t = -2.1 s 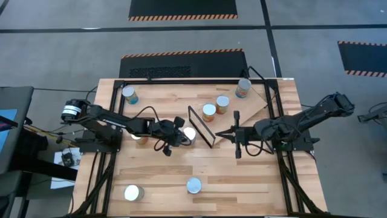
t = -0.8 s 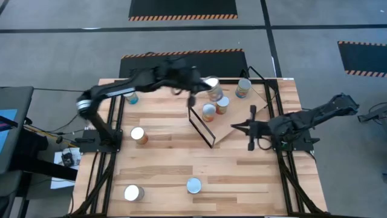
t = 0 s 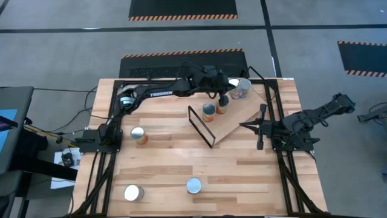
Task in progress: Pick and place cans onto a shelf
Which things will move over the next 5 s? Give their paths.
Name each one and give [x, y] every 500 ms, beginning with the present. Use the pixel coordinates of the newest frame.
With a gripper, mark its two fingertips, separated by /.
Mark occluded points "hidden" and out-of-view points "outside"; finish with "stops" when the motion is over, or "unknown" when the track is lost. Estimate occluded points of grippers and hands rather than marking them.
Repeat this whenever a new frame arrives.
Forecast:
silver can with pale label: [235, 89] [234, 92] [231, 95] stops
robot's left gripper: [235, 87]/[235, 87] [234, 92]/[234, 92] [232, 95]/[232, 95] [232, 96]/[232, 96] [232, 96]/[233, 98] [230, 88]/[230, 88] [202, 99]/[202, 99] [180, 107]/[180, 107] stops
robot's right gripper: [240, 125]/[240, 124] [240, 124]/[240, 124] [240, 124]/[240, 124] [240, 124]/[240, 124] [240, 124]/[240, 124] [241, 121]/[241, 121] [238, 114]/[238, 114] [231, 107]/[231, 107] [233, 103]/[233, 102] [222, 119]/[222, 118] [219, 111]/[219, 111]

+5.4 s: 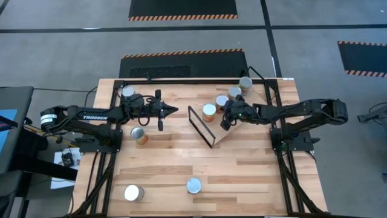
can with red-orange label: [140, 136] [140, 136] [140, 136] [140, 136] hidden hidden hidden [172, 154] [204, 152] [213, 155] [218, 156]
robot's left gripper: [178, 109]/[178, 109] [178, 111]/[178, 111] [179, 122]/[179, 122] [172, 125]/[172, 125] [152, 134]/[152, 136] [138, 136]/[138, 142] [137, 136]/[138, 140] [171, 149]/[171, 149] [196, 156]/[196, 157] [186, 153]/[186, 153] [180, 145]/[180, 145]
robot's right gripper: [220, 109]/[220, 109] [220, 113]/[221, 113] [227, 120]/[227, 120] [230, 110]/[230, 109] [230, 109]/[230, 109] [230, 109]/[230, 109] [230, 109]/[230, 109] [230, 109]/[230, 109] [230, 109]/[230, 109] [222, 121]/[222, 120] [231, 158]/[231, 157]

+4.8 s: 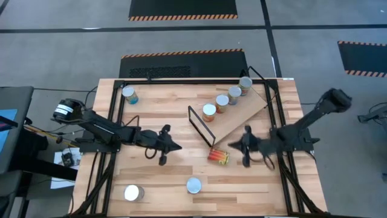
robot's left gripper: [182, 148]/[182, 148] [180, 143]/[180, 143] [180, 143]/[180, 143] [180, 143]/[180, 143] [180, 144]/[180, 144] [180, 145]/[180, 145] [188, 151]/[188, 151] [203, 156]/[203, 156] stops
robot's right gripper: [228, 145]/[228, 145] [227, 166]/[228, 162] [226, 164]/[229, 160] [231, 157]/[234, 150] [229, 151]/[231, 145] [226, 149]/[227, 143] [225, 150]/[226, 146] [225, 151]/[226, 147] [221, 154]/[221, 151] [221, 154]/[221, 154] [225, 158]/[225, 158]

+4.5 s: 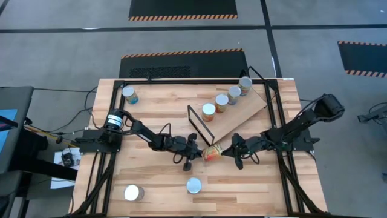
can with red-orange label: [212, 153] [219, 153] [225, 153] [229, 129] [227, 120] [228, 115] [229, 113] stops
robot's left gripper: [205, 155]/[205, 155] [205, 157]/[205, 157] [195, 153]/[195, 153] [183, 143]/[183, 143] [182, 142]/[182, 142] [182, 142]/[182, 142] [182, 142]/[182, 142] [182, 142]/[182, 142] [182, 136]/[182, 136] [173, 139]/[173, 139] [167, 153]/[167, 153]
robot's right gripper: [221, 154]/[221, 154] [225, 158]/[225, 158] [233, 155]/[233, 155] [234, 132]/[234, 132] [234, 122]/[234, 122] [234, 118]/[234, 117] [232, 115]/[232, 112] [231, 119]/[231, 117] [220, 129]/[220, 129] [223, 132]/[223, 132] [225, 134]/[225, 134]

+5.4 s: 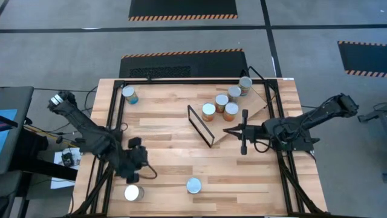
can with white label: [134, 193] hidden hidden [140, 176] [165, 163] [194, 155] [203, 155] stops
robot's left gripper: [148, 163]/[148, 164] [136, 193]/[137, 197] [133, 192]/[134, 199] [136, 189]/[136, 189] [156, 161]/[156, 161] [191, 156]/[191, 156] [201, 157]/[201, 157] [203, 159]/[203, 159] [203, 160]/[202, 163] [186, 161]/[186, 161] [178, 147]/[178, 147]
robot's right gripper: [223, 131]/[223, 130] [222, 125]/[222, 124] [221, 122]/[221, 121] [221, 122]/[221, 122] [221, 123]/[221, 122] [222, 129]/[222, 128] [223, 129]/[223, 129] [223, 129]/[223, 129] [223, 130]/[223, 129] [222, 139]/[222, 139] [210, 165]/[209, 162]

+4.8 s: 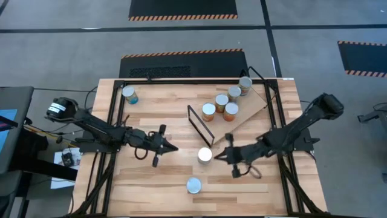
can with white label: [204, 156] [204, 156] [204, 155] [215, 160] [247, 135] [251, 115] hidden hidden hidden [241, 105] [241, 105]
robot's left gripper: [178, 150]/[178, 150] [177, 146]/[177, 146] [177, 146]/[177, 146] [177, 146]/[177, 146] [177, 146]/[177, 146] [178, 144]/[178, 144] [178, 142]/[178, 142] [178, 142]/[178, 142] [178, 137]/[178, 137] [171, 112]/[171, 112] [138, 93]/[139, 94]
robot's right gripper: [214, 158]/[214, 157] [206, 168]/[205, 162] [205, 162]/[205, 158] [214, 167]/[214, 166] [243, 140]/[243, 140] [246, 112]/[246, 112] [239, 107]/[239, 107] [237, 106]/[238, 106] [236, 104]/[238, 101] [227, 113]/[228, 113] [224, 113]/[224, 113]

